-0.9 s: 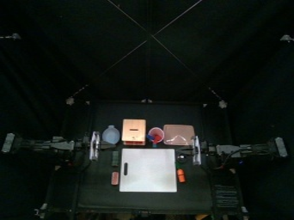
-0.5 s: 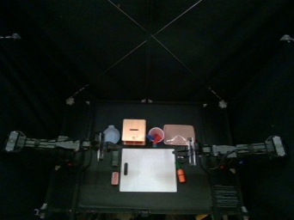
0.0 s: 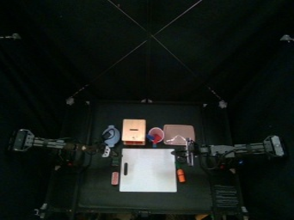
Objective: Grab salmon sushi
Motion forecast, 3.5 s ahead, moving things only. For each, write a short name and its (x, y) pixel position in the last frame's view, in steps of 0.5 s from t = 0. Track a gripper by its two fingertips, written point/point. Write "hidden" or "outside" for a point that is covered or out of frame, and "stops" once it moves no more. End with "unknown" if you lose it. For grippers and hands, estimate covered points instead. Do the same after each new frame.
robot's left gripper: (121, 157)/(121, 157) (117, 167)/(117, 167) (125, 171)/(125, 171) (135, 174)/(135, 174) (123, 174)/(123, 174) (112, 177)/(120, 179) stops

